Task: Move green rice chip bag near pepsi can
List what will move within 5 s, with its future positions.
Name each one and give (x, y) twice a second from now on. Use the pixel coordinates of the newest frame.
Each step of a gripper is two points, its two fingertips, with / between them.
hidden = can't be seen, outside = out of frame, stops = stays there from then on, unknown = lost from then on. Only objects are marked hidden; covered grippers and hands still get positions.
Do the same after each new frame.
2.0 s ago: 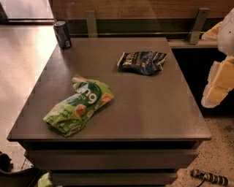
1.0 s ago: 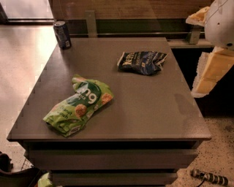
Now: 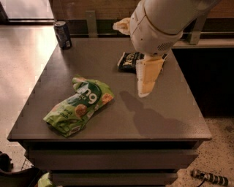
green rice chip bag: (79, 105) (79, 105) (79, 105) (79, 105) (79, 105) (78, 106) (75, 107) (73, 107) (73, 107) (75, 104) (80, 89)
robot gripper: (114, 27)/(142, 95) (100, 38)/(130, 105) (86, 44)/(121, 107) (61, 55)/(102, 109) (43, 69)/(87, 117) (44, 92)/(82, 131) (50, 107)/(78, 133) (51, 107)/(74, 130) (51, 107)/(74, 130) (53, 103)/(76, 127) (58, 88)/(81, 112)

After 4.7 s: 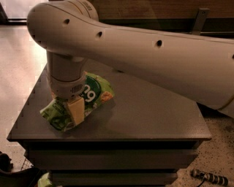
green rice chip bag: (77, 100) (82, 83) (85, 68) (86, 55) (87, 50) (88, 46) (93, 42) (99, 40) (98, 42) (93, 43) (90, 42)
robot gripper: (55, 100)/(78, 124) (60, 82)/(83, 106) (62, 66)/(86, 89) (65, 52)/(87, 74) (67, 47)/(87, 69) (69, 43)/(88, 64) (76, 38)/(93, 58) (84, 35)/(98, 54) (84, 35)/(96, 55) (79, 34)/(90, 54) (76, 33)/(87, 53)

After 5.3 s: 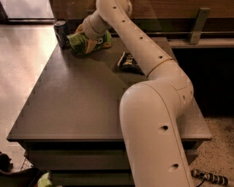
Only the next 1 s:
blue pepsi can: (63, 35) (60, 34) (57, 32)
robot gripper: (76, 33)/(87, 53) (73, 26)/(86, 55) (69, 19)/(86, 56)

